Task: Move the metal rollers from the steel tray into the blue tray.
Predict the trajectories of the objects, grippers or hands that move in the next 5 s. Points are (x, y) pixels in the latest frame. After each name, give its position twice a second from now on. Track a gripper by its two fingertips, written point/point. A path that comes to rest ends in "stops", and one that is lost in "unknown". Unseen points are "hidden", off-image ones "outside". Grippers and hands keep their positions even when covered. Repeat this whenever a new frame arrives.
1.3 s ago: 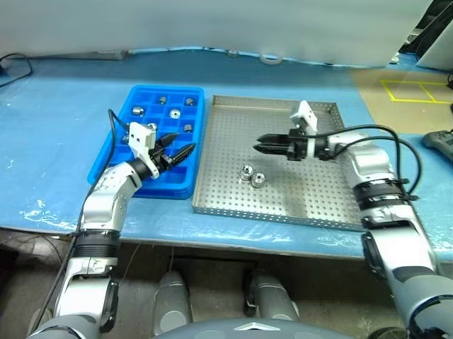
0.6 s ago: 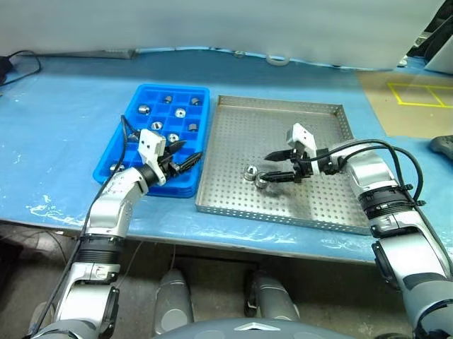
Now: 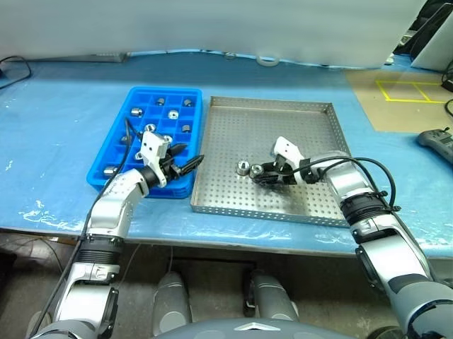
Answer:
metal roller: (243, 168) (224, 137) (219, 142) hidden (151, 114) (159, 120) hidden hidden hidden hidden (67, 130)
metal roller: (256, 172) (239, 144) (234, 149) (230, 155) hidden hidden hidden (195, 126) (198, 110) (186, 131) hidden
left gripper: (188, 145)/(205, 155) (212, 142)/(226, 150) (220, 138)/(231, 144) (225, 139)/(232, 138) (137, 105)/(141, 107) (146, 104)/(150, 107) (162, 106)/(167, 109) (179, 109)/(183, 111) (150, 90)/(155, 93) (130, 86)/(134, 90) (69, 114)/(83, 109)
right gripper: (256, 167)/(252, 179) (236, 141)/(233, 153) (231, 145)/(228, 157) (229, 152)/(225, 165) (260, 37)/(252, 43) (182, 118)/(184, 123) (182, 113)/(183, 119) (182, 109)/(182, 114) (190, 90)/(190, 94) (177, 113)/(178, 118) (174, 121)/(168, 126)

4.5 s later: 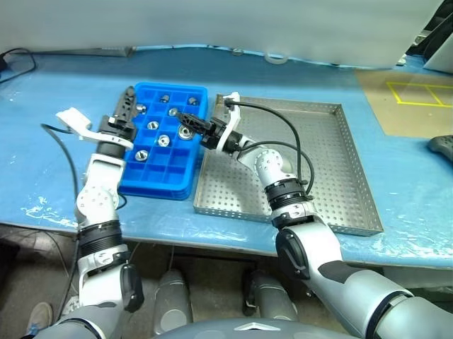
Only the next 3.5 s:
metal roller: hidden (67, 130) (70, 132) (110, 143) (142, 148) (153, 155) (158, 167) (159, 172)
metal roller: (186, 131) hidden hidden (188, 159) stops
left gripper: (130, 86)/(134, 90) (69, 114)/(83, 109) (72, 117)/(87, 112) (114, 129)/(129, 130) (144, 136)/(158, 139) (156, 143)/(169, 148) (154, 145)/(173, 152) (151, 141)/(174, 149)
right gripper: (177, 113)/(178, 118) (174, 121)/(168, 126) (180, 128)/(174, 133) (190, 126)/(176, 135) (194, 128)/(178, 139) (198, 130)/(182, 141) stops

